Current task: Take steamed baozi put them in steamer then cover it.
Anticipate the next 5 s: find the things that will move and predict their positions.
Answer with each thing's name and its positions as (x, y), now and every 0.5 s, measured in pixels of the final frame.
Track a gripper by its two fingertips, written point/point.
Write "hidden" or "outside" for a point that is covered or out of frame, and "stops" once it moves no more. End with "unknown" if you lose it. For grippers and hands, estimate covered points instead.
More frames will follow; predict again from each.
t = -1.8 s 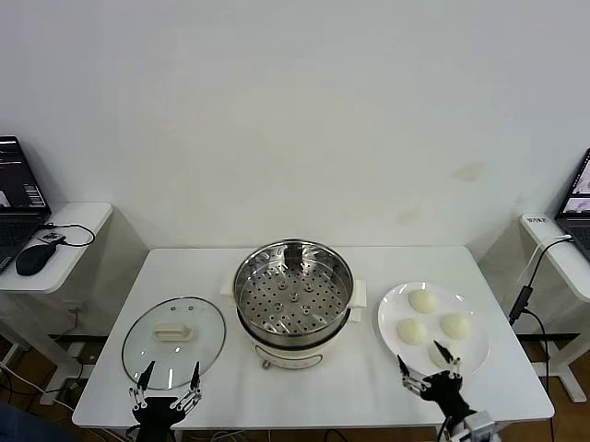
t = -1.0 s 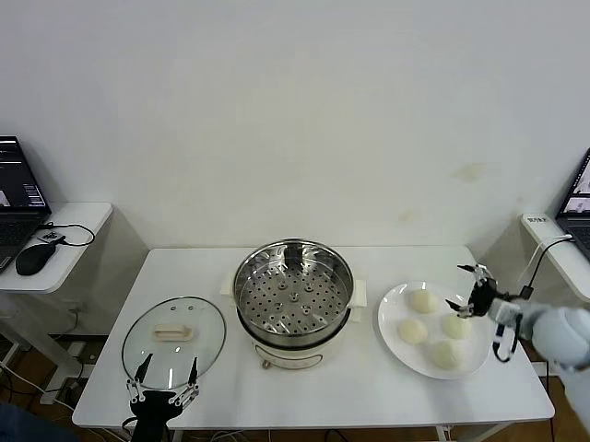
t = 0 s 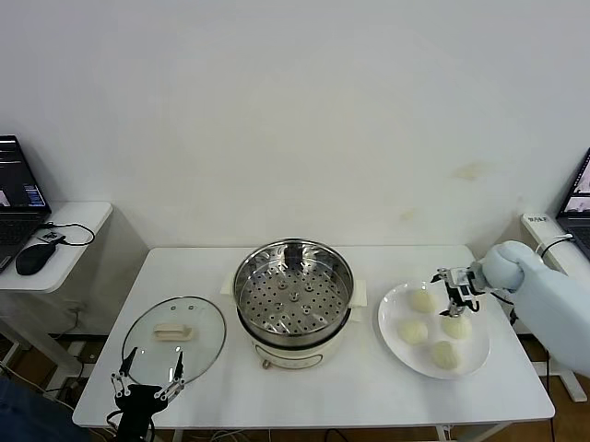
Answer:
white baozi: (423, 300) (423, 300) (423, 298) (418, 280) (382, 242) (318, 232) (286, 254) (285, 265) stops
robot's left gripper: (134, 347)/(178, 351) (133, 346)/(177, 350) (131, 347)/(175, 350) (135, 343)/(179, 347) (132, 339)/(177, 343) (131, 338)/(176, 342) (130, 340)/(176, 342) (130, 339)/(176, 342) (130, 334)/(176, 337) (134, 328)/(180, 332) (134, 329)/(180, 334)
robot's right gripper: (428, 286)/(434, 316) (422, 288)/(428, 315) (422, 293)/(427, 312) (418, 266)/(423, 285) (361, 217)/(368, 238) (290, 232)/(304, 250) (277, 256)/(296, 268) (278, 265)/(301, 275) (288, 242)/(315, 263) (362, 239)/(378, 272) (414, 278)/(427, 311)

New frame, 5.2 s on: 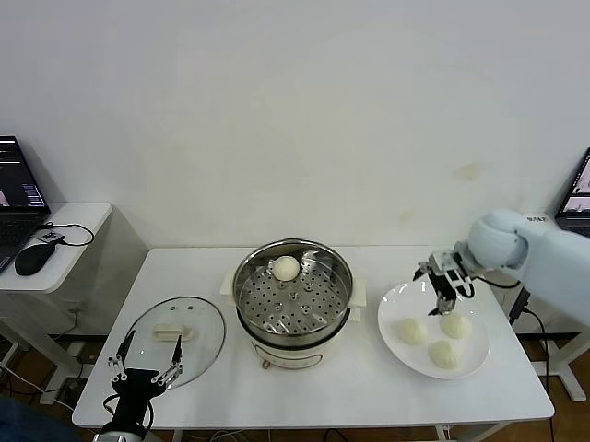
white baozi: (412, 331) (412, 331) (411, 312) (410, 294) (408, 276) (334, 253) (284, 266) (265, 284) (262, 288) stops
robot's left gripper: (132, 332)/(177, 336) (130, 335)/(175, 339) (130, 335)/(175, 339) (130, 333)/(176, 337) (131, 328)/(177, 332) (126, 324)/(172, 329) (124, 321)/(172, 325) (125, 321)/(172, 325) (125, 319)/(172, 323) (132, 321)/(178, 326) (137, 326)/(183, 332)
robot's right gripper: (418, 292)/(430, 325) (410, 311)/(421, 343) (409, 320)/(418, 347) (413, 313)/(420, 334) (394, 253)/(399, 277) (316, 234)/(320, 258) (273, 265)/(275, 289) (262, 280)/(264, 303) (276, 260)/(281, 292) (366, 258)/(381, 292) (436, 303)/(453, 338)

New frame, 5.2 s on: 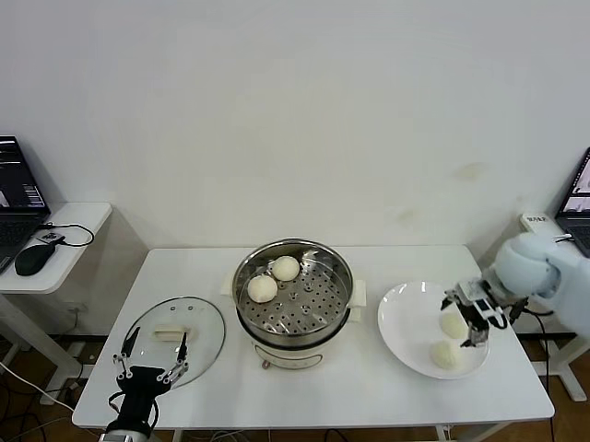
white baozi: (445, 354) (446, 354) (448, 355) (448, 344) (431, 287) (359, 254) (302, 280) (288, 308) (288, 317) stops
robot's left gripper: (137, 328)/(182, 333) (135, 330)/(180, 335) (134, 331)/(180, 335) (134, 329)/(179, 333) (132, 325)/(178, 330) (125, 325)/(172, 330) (119, 325)/(167, 328) (120, 326)/(167, 329) (119, 324)/(167, 326) (128, 320)/(174, 324) (131, 321)/(177, 326)
robot's right gripper: (447, 320)/(464, 355) (449, 338)/(463, 373) (445, 345)/(455, 373) (445, 333)/(453, 357) (425, 268)/(430, 292) (346, 233)/(355, 257) (286, 280)/(303, 300) (279, 308)/(301, 325) (291, 274)/(319, 299) (377, 244)/(393, 277) (445, 279)/(454, 313)

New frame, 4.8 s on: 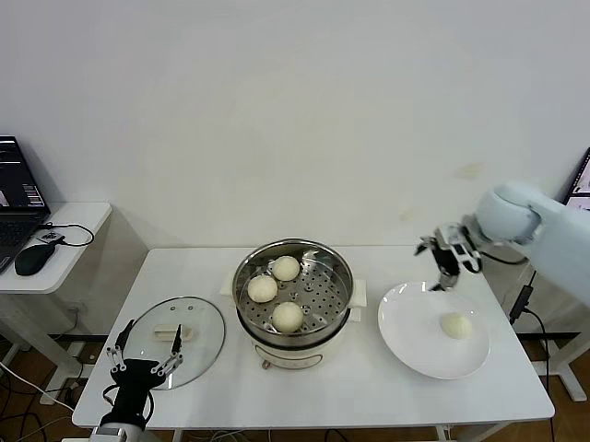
white baozi: (455, 325) (455, 325) (455, 325) (455, 324) (445, 307) (423, 266) (357, 250) (320, 266) (317, 282) (316, 287) (316, 287)
robot's right gripper: (425, 263)/(436, 297) (462, 297)/(471, 330) (463, 307)/(469, 339) (455, 315)/(460, 340) (458, 308)/(462, 329) (428, 255)/(431, 278) (352, 238)/(355, 263) (317, 259)/(319, 282) (318, 275)/(321, 297) (317, 267)/(319, 299) (324, 240)/(319, 275)

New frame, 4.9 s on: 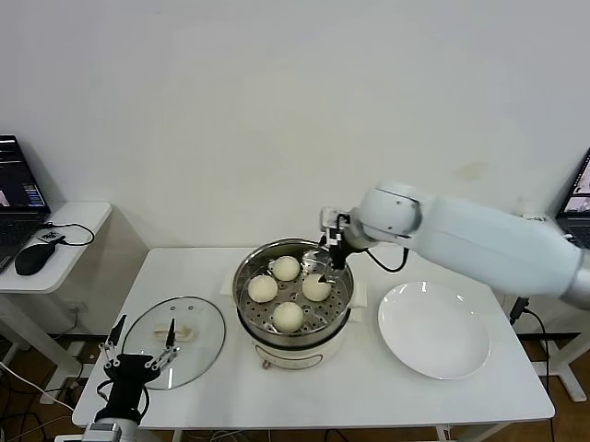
glass lid with cream handle: (174, 343) (174, 343) (174, 343) (174, 343) (174, 343) (174, 343) (174, 343) (174, 342) (172, 336) (154, 321) (136, 306)
robot's left gripper: (124, 316)/(171, 319) (128, 319)/(174, 322) (129, 322)/(174, 326) (128, 325)/(158, 343) (148, 332)/(161, 354) (165, 318)/(172, 340) (166, 306)/(172, 328) (166, 304)/(171, 321) (171, 311)/(172, 315) (159, 304)/(160, 306) (129, 278)/(130, 280)
robot's right gripper: (322, 247)/(319, 281) (334, 212)/(314, 244) (417, 222)/(381, 237) (508, 288)/(466, 287) (534, 323)/(490, 318) (542, 338)/(497, 331) (545, 347)/(499, 340) (544, 350)/(498, 344) (542, 352)/(496, 346) (535, 350)/(490, 346) (513, 352)/(470, 350)

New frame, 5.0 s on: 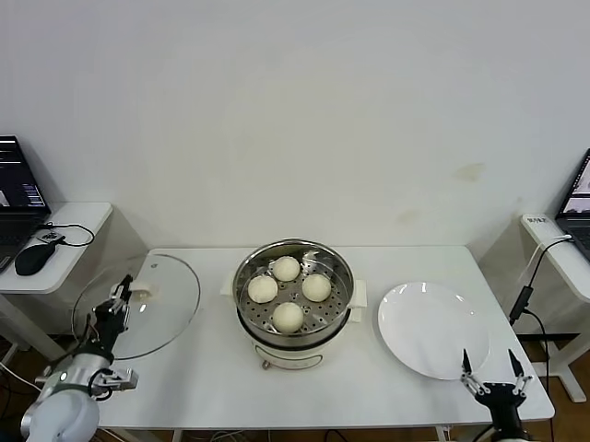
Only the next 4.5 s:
glass lid with cream handle: (136, 306) (183, 288) (241, 280) (259, 282) (278, 284) (293, 285) stops
robot's left gripper: (129, 278)/(130, 280) (169, 254)/(170, 257) (232, 247)/(233, 249) (276, 243)/(277, 246) (291, 248)/(291, 250) (292, 253)/(292, 256) (292, 255)/(292, 258) (287, 250)/(289, 266) (258, 254)/(273, 281) (186, 293)/(228, 311)
robot's right gripper: (513, 352)/(470, 350) (484, 352)/(443, 352) (465, 353)/(425, 355) (452, 356)/(414, 360) (447, 358)/(409, 363) (443, 360)/(405, 365) (441, 360)/(404, 366) (439, 361)/(402, 367) stops

